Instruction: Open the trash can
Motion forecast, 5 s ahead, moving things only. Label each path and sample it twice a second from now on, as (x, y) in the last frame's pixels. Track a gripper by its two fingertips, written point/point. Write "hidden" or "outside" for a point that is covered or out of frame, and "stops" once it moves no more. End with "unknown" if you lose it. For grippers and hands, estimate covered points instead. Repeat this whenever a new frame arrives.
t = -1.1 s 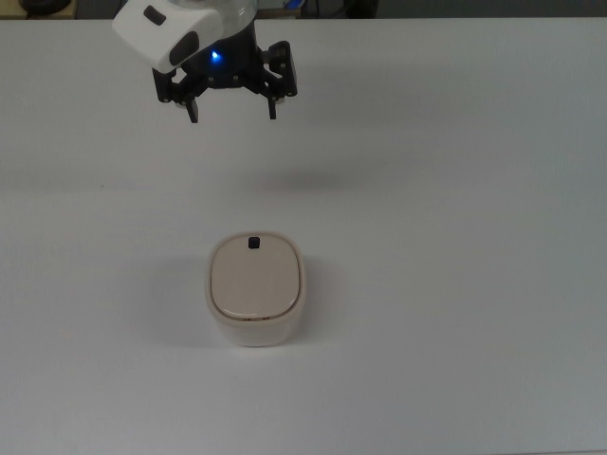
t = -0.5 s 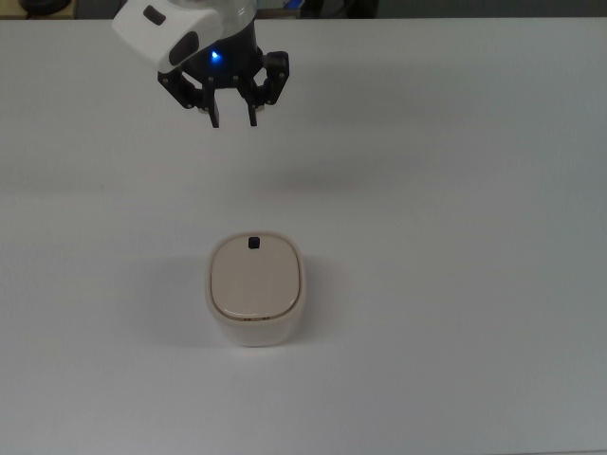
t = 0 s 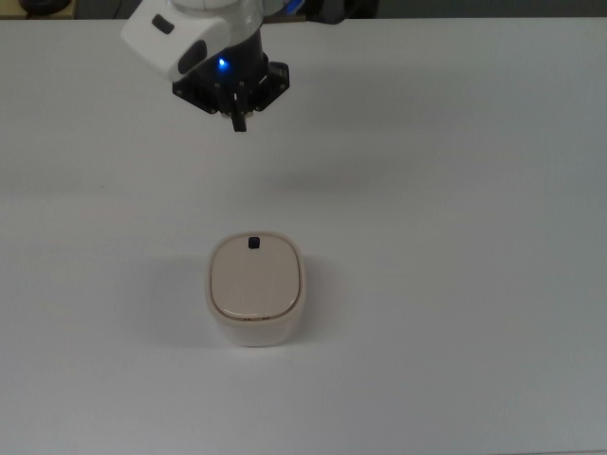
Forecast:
black robot gripper: (237, 131)/(243, 131) (251, 204)/(258, 204) (261, 252)/(267, 252) (264, 265)/(269, 264) (259, 234)/(265, 233) (225, 169)/(252, 168) (190, 128)/(250, 127) (180, 117)/(259, 116) (184, 118)/(264, 116) stops

